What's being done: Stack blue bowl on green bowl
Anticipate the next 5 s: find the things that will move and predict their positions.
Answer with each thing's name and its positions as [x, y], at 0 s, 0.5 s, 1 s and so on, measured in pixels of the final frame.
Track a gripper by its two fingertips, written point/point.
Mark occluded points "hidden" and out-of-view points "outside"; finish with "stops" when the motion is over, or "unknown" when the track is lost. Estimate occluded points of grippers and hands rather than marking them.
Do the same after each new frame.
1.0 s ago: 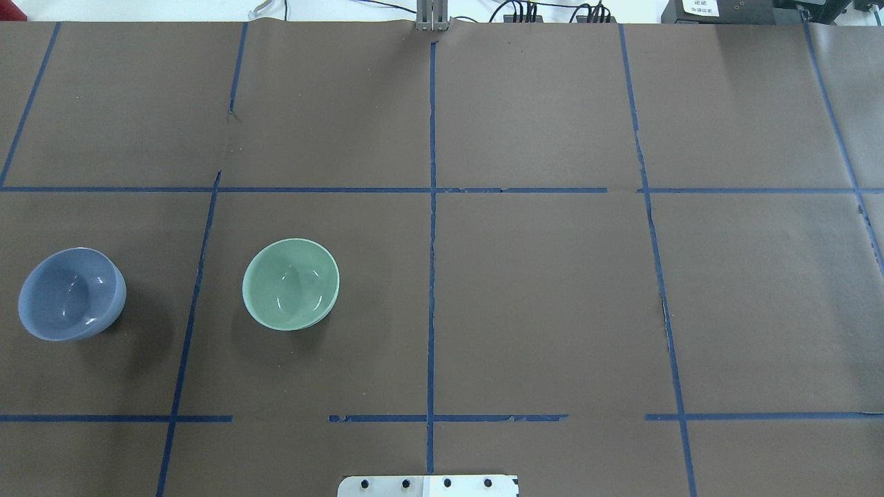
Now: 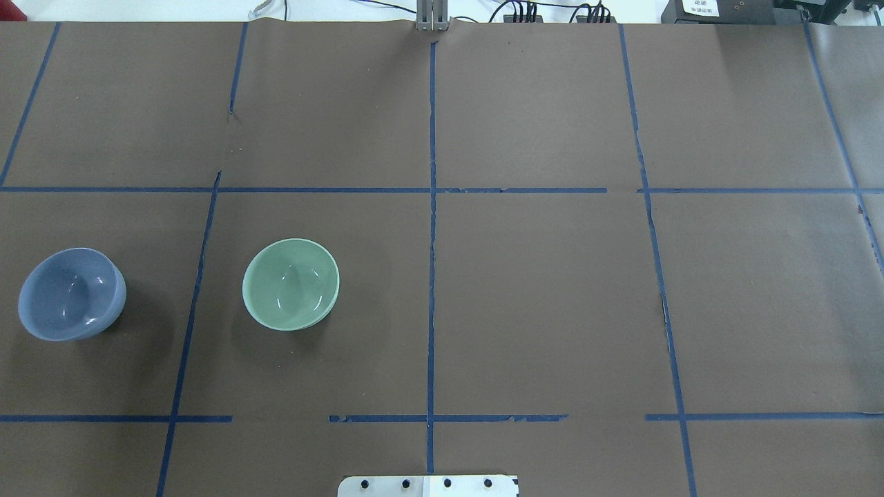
blue bowl: [72, 294] [72, 294] [72, 294] [77, 284] [82, 275] [94, 258] [175, 221] [265, 246] [288, 267] [292, 275] [290, 279]
robot's left gripper: outside outside outside/[49, 271] [27, 279]/[55, 280] [35, 282]/[37, 282] [41, 259]/[43, 259] [126, 225]/[128, 224] [221, 264]/[224, 263] [242, 283]/[245, 282] [246, 289]/[248, 288] [241, 292]/[250, 289]

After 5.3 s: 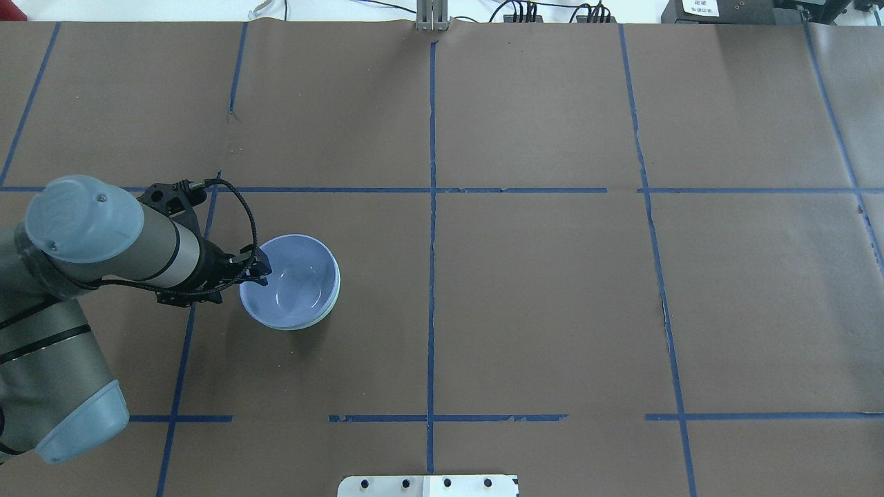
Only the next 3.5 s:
robot's left gripper: [225, 294]/[261, 281] [152, 260]/[209, 252] outside/[43, 223] outside outside stops

